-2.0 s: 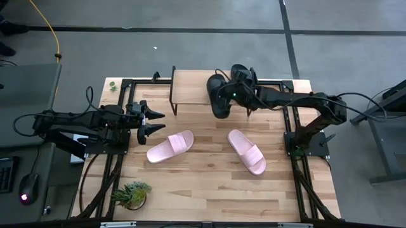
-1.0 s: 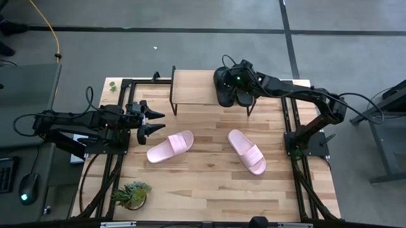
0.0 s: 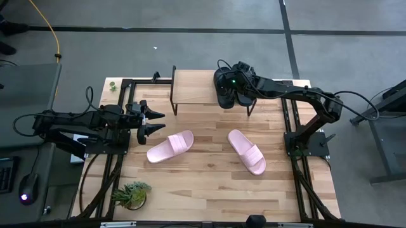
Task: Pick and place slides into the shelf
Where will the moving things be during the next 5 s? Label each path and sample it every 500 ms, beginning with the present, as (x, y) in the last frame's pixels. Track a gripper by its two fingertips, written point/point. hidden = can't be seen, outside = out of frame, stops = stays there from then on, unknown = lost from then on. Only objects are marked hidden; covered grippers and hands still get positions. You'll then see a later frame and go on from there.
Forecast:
robot's left gripper: (165, 116)/(165, 125) (165, 116)/(165, 125) (165, 116)/(165, 125) (165, 116)/(165, 125) (165, 116)/(165, 125) (165, 116)/(165, 125) (165, 116)/(165, 125) (165, 116)/(165, 125) (165, 116)/(165, 125) (165, 117)/(165, 125) (165, 127)/(163, 136)
robot's right gripper: (230, 77)/(230, 77) (230, 79)/(231, 77) (229, 82)/(232, 76) (227, 81)/(230, 75) (225, 86)/(228, 80) (212, 90)/(214, 83) (210, 87)/(212, 80) (218, 82)/(221, 76) (208, 86)/(210, 80) (203, 106)/(203, 99) (202, 115)/(202, 108)

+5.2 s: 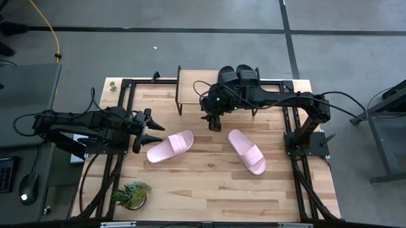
robot's left gripper: (165, 130)/(162, 139) (165, 142)/(162, 152) (166, 139)/(164, 149) (166, 140)/(165, 150) (166, 138)/(165, 148) (166, 134)/(166, 144) stops
robot's right gripper: (201, 119)/(201, 111) (199, 127)/(199, 119) (201, 125)/(201, 118) (203, 128)/(204, 121) (195, 139)/(195, 133) (188, 145)/(189, 139) (183, 146)/(185, 140) stops

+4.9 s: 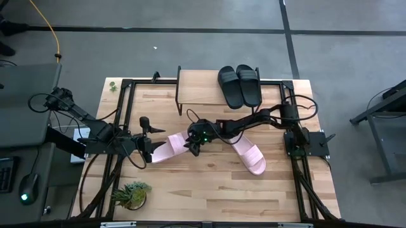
robot's right gripper: (184, 146)/(186, 142) (182, 146)/(184, 142) (182, 146)/(184, 141) (178, 150)/(180, 145) (179, 148)/(180, 146) (179, 148)/(180, 147) (178, 151)/(179, 147) stops

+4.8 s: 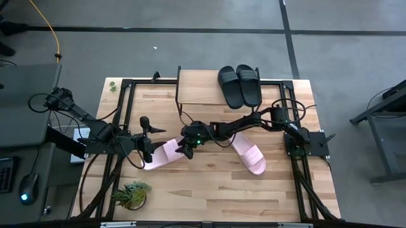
pink slide sandal: (164, 153) (164, 153) (164, 153) (161, 155) (160, 155) (159, 156) (158, 157) (160, 156) (169, 150) (180, 136) (189, 130)
robot's right gripper: (175, 151)/(177, 146) (175, 151)/(177, 146) (175, 151)/(177, 146) (172, 151)/(174, 146) (169, 155)/(170, 149) (170, 154)/(170, 152) (170, 153)/(170, 153) (172, 153)/(172, 153) (181, 148)/(181, 148) (189, 136)/(189, 136) (197, 129)/(197, 129)

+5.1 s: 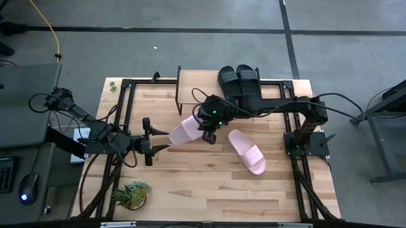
pink slide sandal: (190, 129) (196, 120) (198, 117) (198, 118) (198, 116) (199, 120) (200, 123) (201, 126) (203, 129) (200, 128) (197, 129)
robot's left gripper: (169, 135)/(169, 145) (168, 130)/(170, 141) (170, 123)/(173, 132) (174, 124)/(176, 132) (174, 124)/(176, 132) (175, 126)/(176, 135) (175, 127)/(176, 136) (175, 127)/(176, 136) (175, 132)/(175, 141) (176, 132)/(175, 140) (181, 136)/(180, 145)
robot's right gripper: (198, 129)/(198, 129) (207, 121)/(207, 121) (209, 120)/(209, 120) (211, 119)/(211, 119) (209, 118)/(209, 118) (210, 127)/(210, 127) (212, 132)/(212, 132) (214, 132)/(214, 132) (216, 131)/(216, 131) (213, 130)/(213, 130) (210, 132)/(210, 132)

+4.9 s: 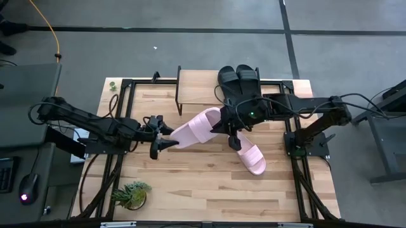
pink slide sandal: (196, 128) (199, 132) (198, 132) (198, 132) (198, 130) (199, 129) (201, 121) (204, 110) (206, 96) (206, 89) (206, 85)
robot's left gripper: (179, 134)/(179, 143) (181, 137)/(180, 146) (181, 140)/(180, 144) (181, 141)/(181, 143) (181, 141)/(181, 143) (181, 139)/(181, 141) (181, 130)/(181, 132) (191, 123)/(191, 125) (191, 110)/(192, 112) (196, 108)/(197, 109) (204, 105)/(204, 105)
robot's right gripper: (211, 131)/(211, 131) (211, 134)/(211, 134) (211, 134)/(211, 134) (211, 134)/(211, 133) (211, 133)/(211, 128) (216, 120)/(216, 113) (235, 106)/(238, 99) (234, 116)/(237, 109) (226, 131)/(229, 124) (219, 141)/(222, 134) (221, 147)/(223, 140)

